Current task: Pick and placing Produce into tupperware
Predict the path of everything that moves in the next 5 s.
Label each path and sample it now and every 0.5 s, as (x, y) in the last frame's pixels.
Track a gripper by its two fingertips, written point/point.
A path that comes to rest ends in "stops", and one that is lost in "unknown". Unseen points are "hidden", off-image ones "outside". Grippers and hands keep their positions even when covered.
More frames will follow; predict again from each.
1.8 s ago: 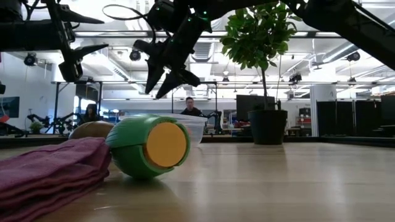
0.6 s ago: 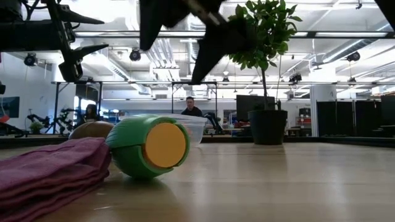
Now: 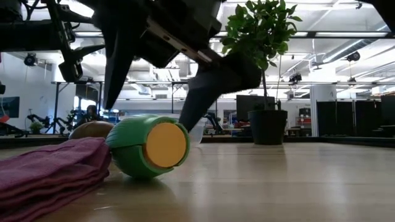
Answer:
green and yellow toy corn piece: (147, 147) (151, 146) (148, 135) (146, 94) (160, 93) (162, 125) (162, 133) stops
right gripper: (107, 109)/(182, 133) (107, 136)/(185, 144) (101, 143)/(177, 139) (112, 98)/(162, 96) (143, 95)/(169, 95) (146, 109)/(169, 112) (125, 108)/(154, 118) (107, 116)/(139, 132) (102, 132)/(130, 149) (102, 135)/(125, 151) (101, 138)/(122, 154)

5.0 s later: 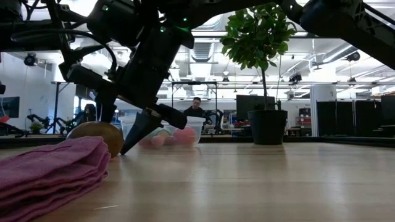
red strawberry: hidden hidden (143, 78) (146, 114) (147, 138) stops
brown kiwi: (95, 141) (99, 141) (98, 141) (96, 141) (97, 141) (96, 141) (96, 141) (95, 141) (81, 139) (86, 139) (81, 125)
right gripper: (101, 138)/(122, 154) (104, 138)/(117, 148) (127, 97)/(139, 100) (146, 90)/(162, 93) (135, 82)/(151, 89) (97, 69)/(123, 83) (80, 90)/(112, 101) (85, 126)/(119, 131) (72, 130)/(108, 135) (75, 136)/(111, 141) (70, 120)/(105, 125)

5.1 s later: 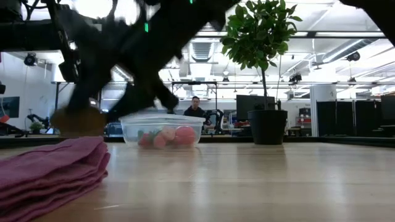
brown kiwi: (79, 122) (152, 91) (170, 102) (174, 120) (175, 123) stops
right gripper: (69, 115)/(104, 121) (143, 90)/(166, 91) (161, 100)/(182, 101) (155, 82)/(180, 86) (160, 15)/(176, 28) outside outside outside outside (346, 0)/(322, 8) (344, 0)/(320, 28)

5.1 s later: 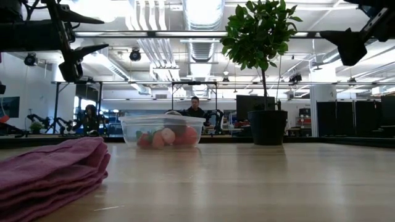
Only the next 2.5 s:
right gripper: (344, 0)/(319, 33) (343, 19)/(318, 53) (341, 35)/(317, 65) stops

